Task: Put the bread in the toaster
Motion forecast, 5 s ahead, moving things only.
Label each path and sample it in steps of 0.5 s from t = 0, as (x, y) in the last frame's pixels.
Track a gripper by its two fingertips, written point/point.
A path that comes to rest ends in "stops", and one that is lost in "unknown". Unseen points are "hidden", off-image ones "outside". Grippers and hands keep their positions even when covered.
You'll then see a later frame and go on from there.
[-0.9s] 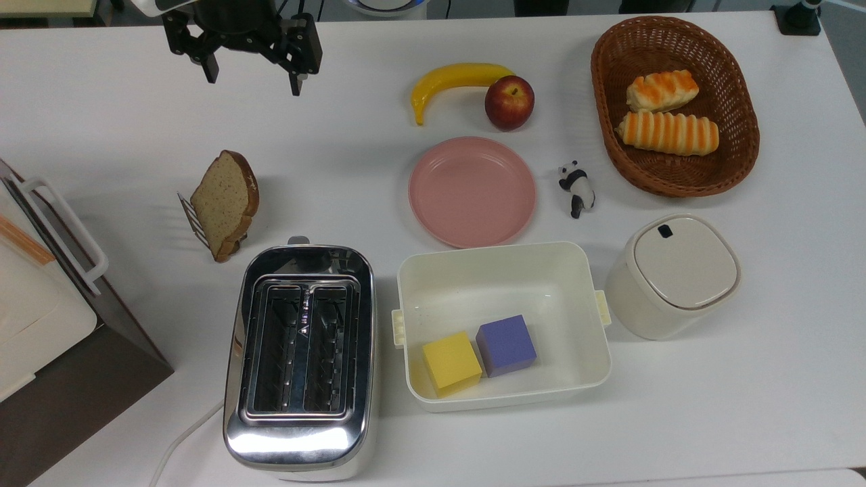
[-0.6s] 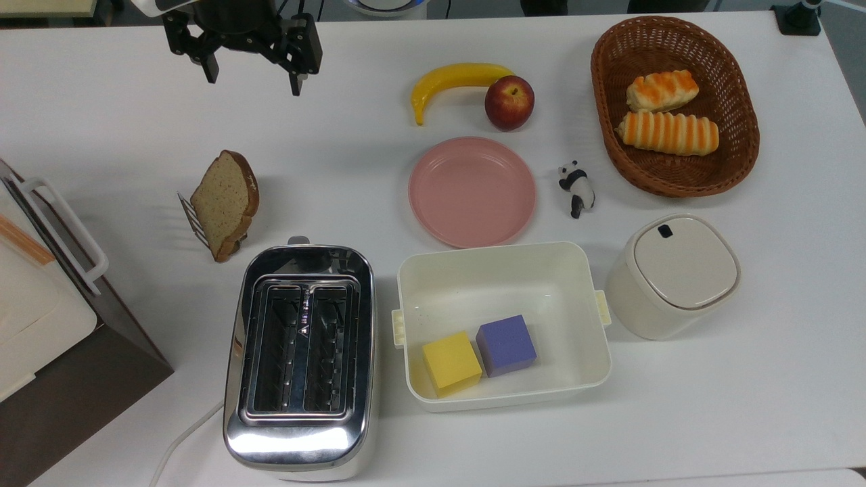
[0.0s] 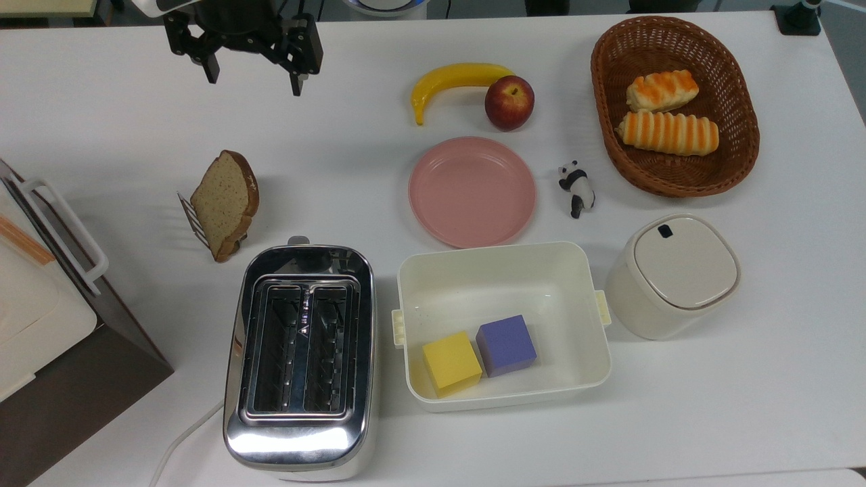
slice of brown bread: (225, 204) (225, 204) (225, 204) (225, 204) (225, 204) (225, 204) (222, 204) (226, 204) (208, 194) (181, 184) (180, 238)
gripper: (218, 77)/(295, 89) (219, 78)/(296, 89) (219, 81)/(297, 86) (204, 100)/(279, 103) (195, 128)/(265, 128) (204, 152)/(269, 150) (222, 166)/(248, 165) (225, 165)/(234, 165) (208, 149)/(216, 148) (185, 129)/(194, 130) (194, 179)/(203, 181)

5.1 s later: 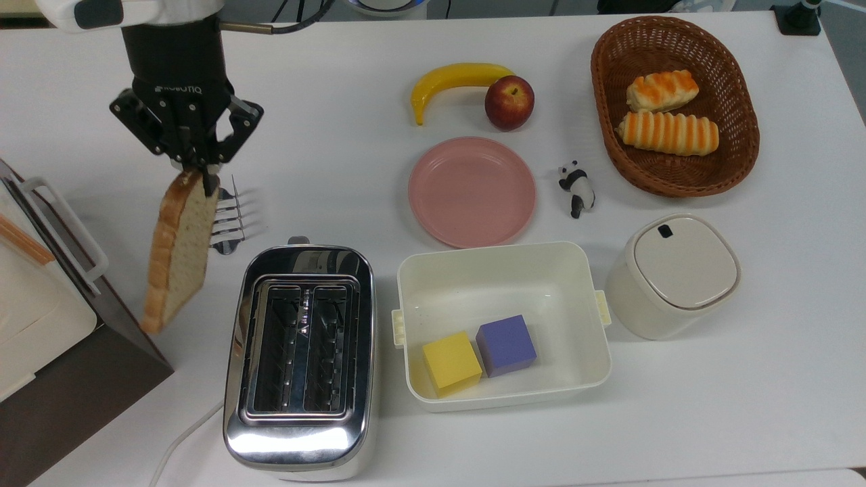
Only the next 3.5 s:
slice of brown bread: (180, 250) (216, 297) (279, 327) (284, 341) stops
gripper: (199, 190)/(208, 191) (239, 238)/(248, 239) (302, 269)/(311, 269) (276, 265)/(323, 265) (236, 231)/(321, 232) (184, 155)/(267, 153) (180, 111)/(261, 112) (190, 102)/(269, 102)

